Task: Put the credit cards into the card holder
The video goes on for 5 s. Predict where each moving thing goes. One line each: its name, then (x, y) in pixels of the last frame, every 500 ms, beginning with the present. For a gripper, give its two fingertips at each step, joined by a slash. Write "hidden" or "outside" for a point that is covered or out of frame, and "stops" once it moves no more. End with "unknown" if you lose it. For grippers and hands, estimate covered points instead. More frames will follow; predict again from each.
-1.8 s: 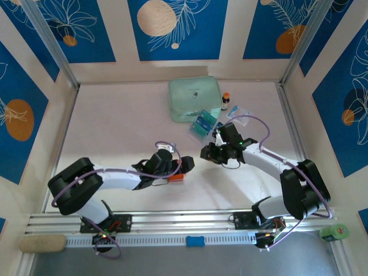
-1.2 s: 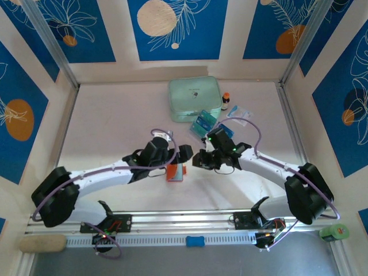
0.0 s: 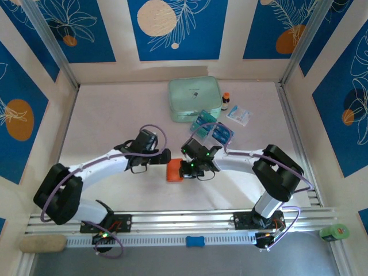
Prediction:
robot's left gripper: (148, 158)/(167, 157) (154, 162)/(173, 164) (152, 166)/(171, 170) stops
robot's right gripper: (182, 175)/(182, 175) (182, 175)/(182, 175) (182, 175)/(182, 175) (188, 163)/(192, 164) (184, 165)/(188, 165) (186, 165)/(186, 165) (185, 165)/(187, 165) (185, 167)/(188, 167) (184, 166)/(184, 166) (181, 169)/(181, 169) (181, 168)/(181, 168)

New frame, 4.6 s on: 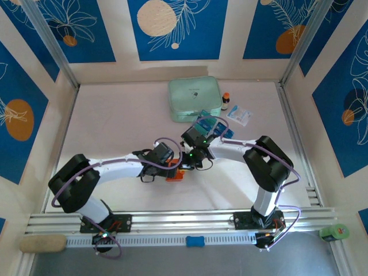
robot's left gripper: (152, 166)/(172, 170) (152, 166)/(172, 170) (152, 166)/(172, 170) (152, 167)/(172, 170) (152, 167)/(171, 171) (152, 168)/(171, 170) (152, 168)/(171, 170) (150, 168)/(170, 170) (131, 140)/(153, 140) (93, 131)/(115, 127) (103, 136)/(124, 136)
robot's right gripper: (181, 169)/(181, 169) (182, 166)/(182, 166) (181, 166)/(181, 166) (180, 167)/(181, 167) (181, 167)/(181, 167) (181, 168)/(181, 168) (180, 168)/(183, 168) (188, 160)/(194, 161) (229, 125)/(246, 134) (258, 126)/(275, 137) (246, 126)/(265, 131)

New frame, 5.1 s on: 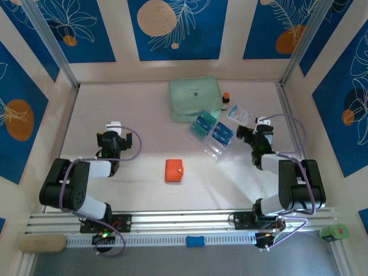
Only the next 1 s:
robot's right gripper: (244, 127)/(263, 131) (236, 128)/(255, 129) (236, 128)/(255, 129)

